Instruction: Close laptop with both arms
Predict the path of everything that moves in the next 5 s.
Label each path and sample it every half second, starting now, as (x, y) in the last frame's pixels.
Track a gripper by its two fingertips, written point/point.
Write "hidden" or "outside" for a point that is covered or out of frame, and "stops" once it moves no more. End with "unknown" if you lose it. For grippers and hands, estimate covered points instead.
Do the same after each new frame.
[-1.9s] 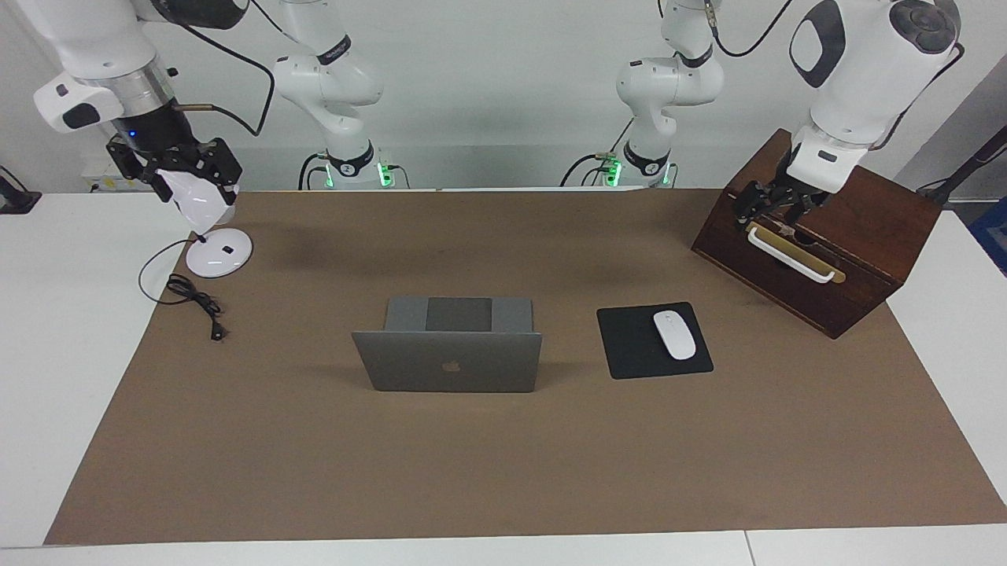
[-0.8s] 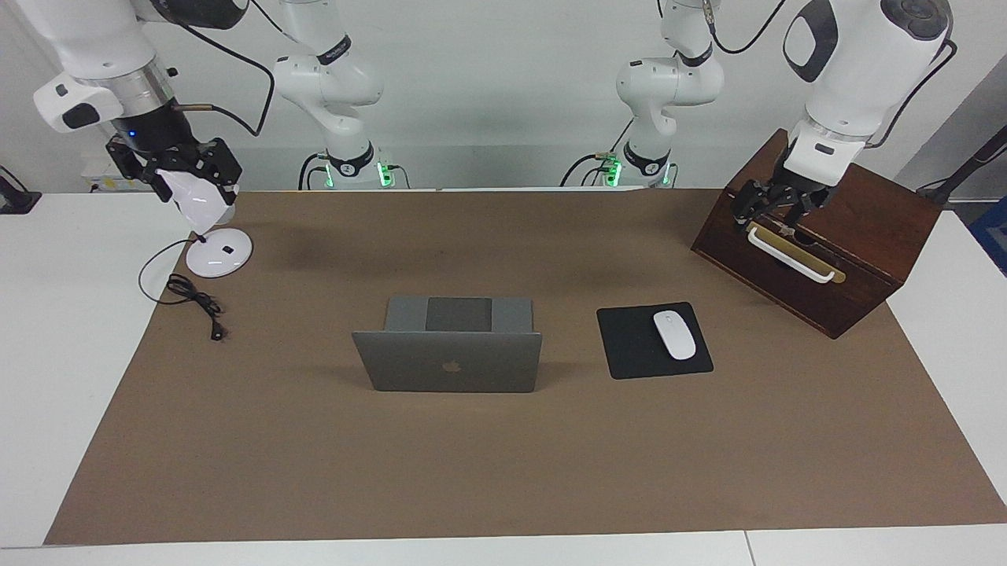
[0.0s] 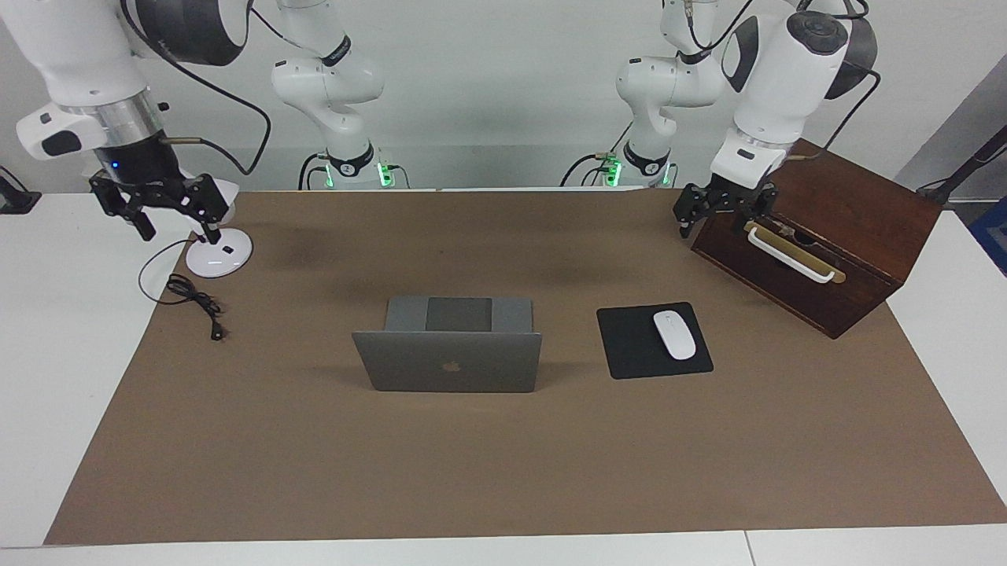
robot's left gripper: (687, 235)/(735, 231) (636, 229)/(683, 228) (616, 243)/(635, 242) (599, 252)/(599, 252) (572, 277)/(572, 278) (548, 287)/(548, 287) (545, 293)/(546, 294) (532, 305)/(532, 305) (530, 308)/(530, 308) (526, 308)/(526, 308) (520, 306)/(520, 306)
robot's right gripper: (152, 239)/(213, 242) (158, 314)/(223, 317) (190, 376)/(251, 380) (292, 413)/(319, 415) (359, 396)/(360, 396) (398, 391)/(399, 391) (427, 393)/(428, 393) (442, 377)/(442, 377) (449, 365)/(449, 365) (451, 358)/(452, 358) (448, 345)/(448, 345)

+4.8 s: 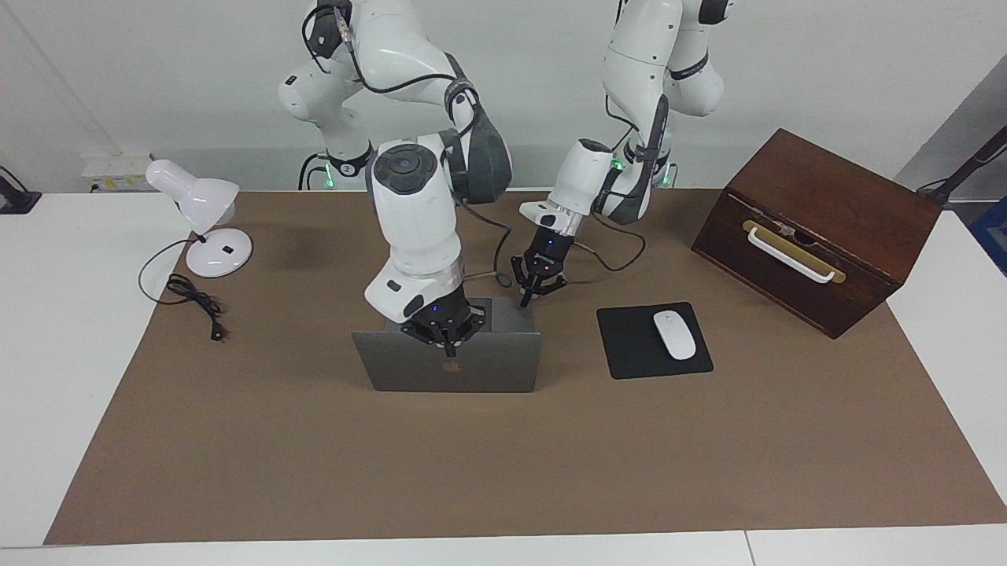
robot's right gripper: (451, 353)/(451, 353) (439, 336)/(440, 336) (434, 323)/(434, 323) (432, 312)/(432, 312) (435, 307)/(435, 307) stops

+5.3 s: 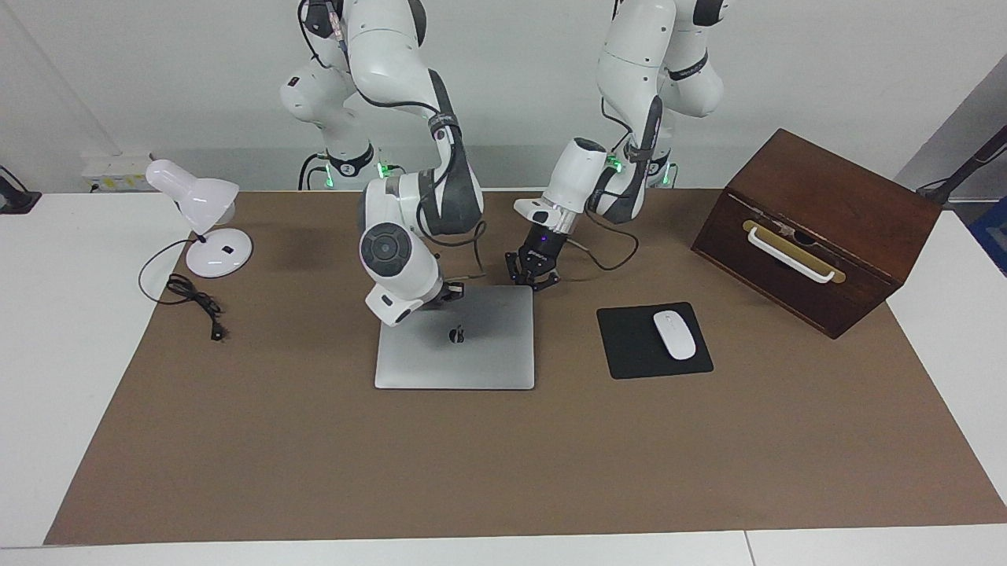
robot's left gripper: (516, 303)/(517, 303) (516, 303)/(517, 303) (513, 301)/(513, 301) (511, 299)/(511, 299) (503, 291)/(503, 291) (489, 279)/(490, 279) (487, 268)/(488, 268) (501, 265)/(502, 265) (544, 278)/(544, 278) (605, 275)/(605, 275) (674, 244)/(681, 245)
robot's right gripper: (439, 301)/(439, 301) (440, 296)/(440, 296) (437, 289)/(437, 289) (420, 283)/(421, 283) (398, 286)/(398, 286) (382, 283)/(383, 283) (341, 286)/(342, 286) (273, 290)/(273, 290) (209, 282)/(209, 282) (184, 292)/(199, 292) (158, 286)/(221, 287)

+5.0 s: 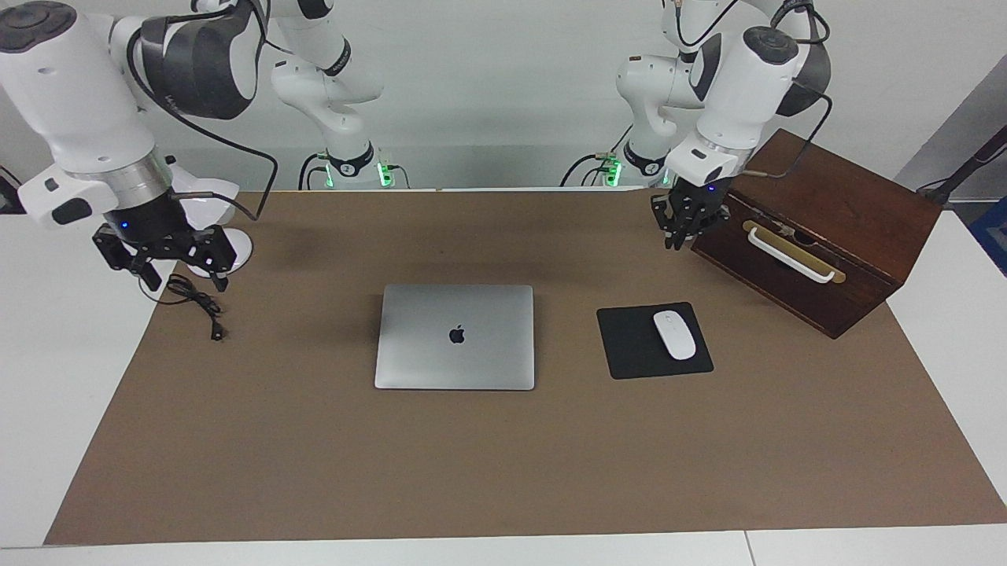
robot's left gripper: (671, 246)/(677, 247) (713, 219)/(757, 222) (745, 214)/(789, 212) (748, 216)/(794, 213) (758, 241)/(809, 238) (751, 243)/(801, 241) stops
robot's right gripper: (160, 287)/(220, 288) (158, 243)/(223, 245) (141, 210)/(203, 214) (151, 194)/(209, 195) (169, 191)/(224, 193) (170, 181)/(225, 184) (172, 180)/(227, 183) stops

